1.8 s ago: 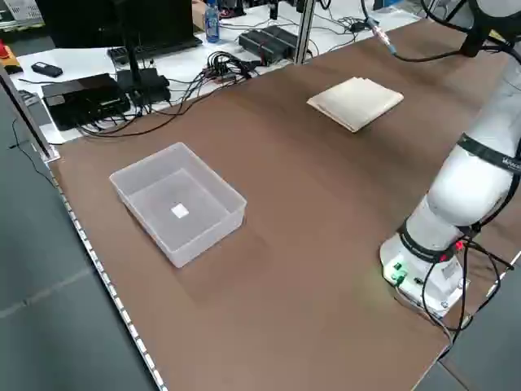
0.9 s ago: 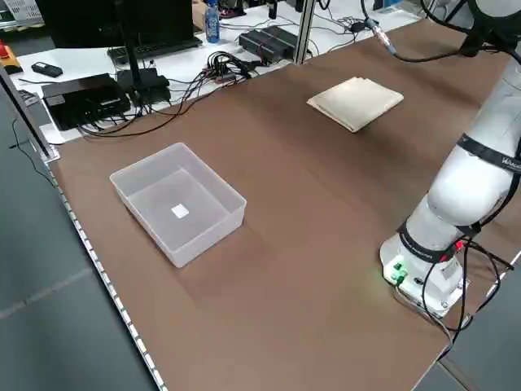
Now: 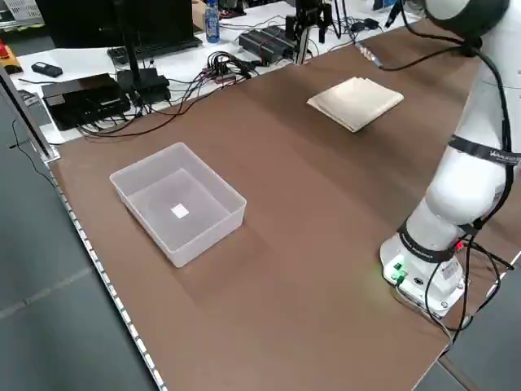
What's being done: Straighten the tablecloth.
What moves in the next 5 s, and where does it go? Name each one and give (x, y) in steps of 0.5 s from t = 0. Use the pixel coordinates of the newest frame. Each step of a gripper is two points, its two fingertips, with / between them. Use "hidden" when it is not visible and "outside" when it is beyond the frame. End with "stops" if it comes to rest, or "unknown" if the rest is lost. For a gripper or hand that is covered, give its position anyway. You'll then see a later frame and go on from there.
left gripper: (291, 42)/(322, 42) (299, 63)/(327, 60) (307, 84)/(333, 77) (313, 98)/(337, 89) (316, 102)/(338, 93) (319, 105)/(338, 95) (321, 106)/(335, 98) (323, 107)/(334, 100) (326, 106)/(333, 102) (328, 106)/(332, 103) (344, 104)/(348, 102)
right gripper: (386, 27)/(388, 28) (372, 46)/(375, 47) (359, 65)/(361, 67) (351, 77)/(353, 79) stops

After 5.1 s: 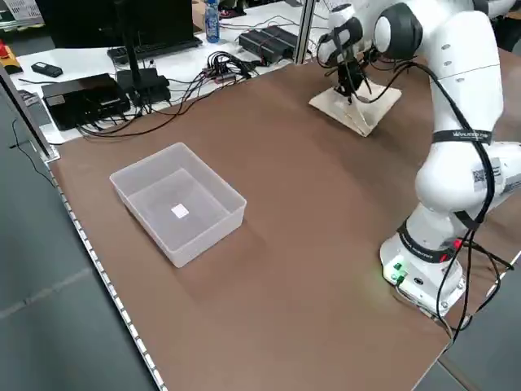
cream tablecloth: (357, 105) (359, 107) (367, 106) (375, 106) (379, 109) stops
left gripper: (348, 103)/(352, 102) (372, 111)/(375, 109) (391, 118)/(394, 116) (409, 125)/(414, 124) (410, 126)/(422, 123) (389, 103)/(406, 99) (353, 64)/(374, 61) (320, 30)/(344, 27) (302, 17)/(327, 10) (302, 14)/(328, 7) (302, 11)/(328, 4)
right gripper: (348, 78)/(350, 80) (348, 78)/(350, 80) (348, 76)/(350, 78) (348, 74)/(351, 76) (349, 73)/(351, 75) (349, 70)/(352, 73) (350, 67)/(353, 71) (355, 61)/(358, 66) (376, 50)/(379, 51) (384, 50)/(387, 51) (391, 50)/(394, 51)

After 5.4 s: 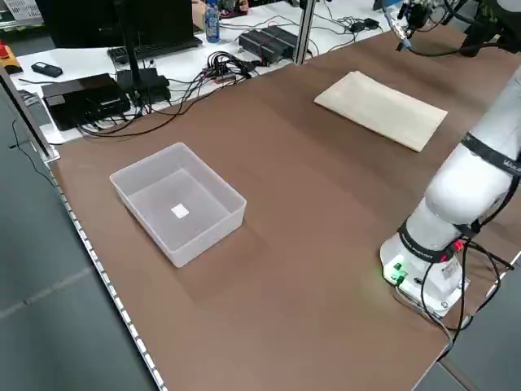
cream tablecloth: (381, 110) (381, 110) (381, 110) (381, 110) (381, 110) (381, 110) (381, 109) (381, 108) (383, 104) (388, 95) (394, 89)
right gripper: (397, 50)/(400, 51) (393, 62)/(396, 63) (389, 75)/(392, 76) (386, 81)/(389, 83) (384, 83)/(387, 84) (382, 84)/(386, 86) (382, 85)/(385, 86) (381, 85)/(385, 87) (384, 83)/(387, 85) (391, 76)/(393, 78) (398, 71)/(400, 73)

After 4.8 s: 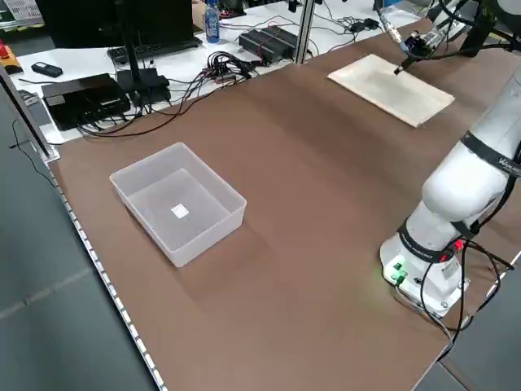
cream tablecloth: (392, 90) (398, 88) (405, 86) stops
right gripper: (395, 72)/(397, 74) (402, 69)/(404, 70) (409, 65)/(412, 67) (413, 59)/(415, 61) (414, 55)/(417, 56) (414, 59)/(417, 60) (414, 63)/(417, 64) stops

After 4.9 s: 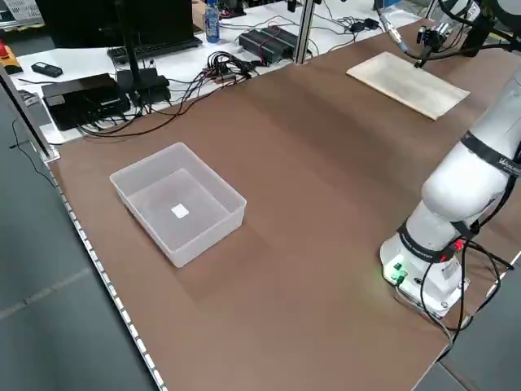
cream tablecloth: (408, 85) (408, 84) (408, 83) (409, 81) (406, 79) (401, 79) (396, 80) (389, 92) (382, 104) (379, 108) (379, 108)
right gripper: (415, 66)/(420, 68) (415, 62)/(419, 64) (415, 58)/(418, 59) (415, 54)/(418, 55) (409, 46)/(411, 48) (400, 44)/(402, 45) (388, 45)/(391, 46) (380, 50)/(382, 58) (371, 56)/(374, 69) (375, 48)/(377, 63) (388, 32)/(388, 46)

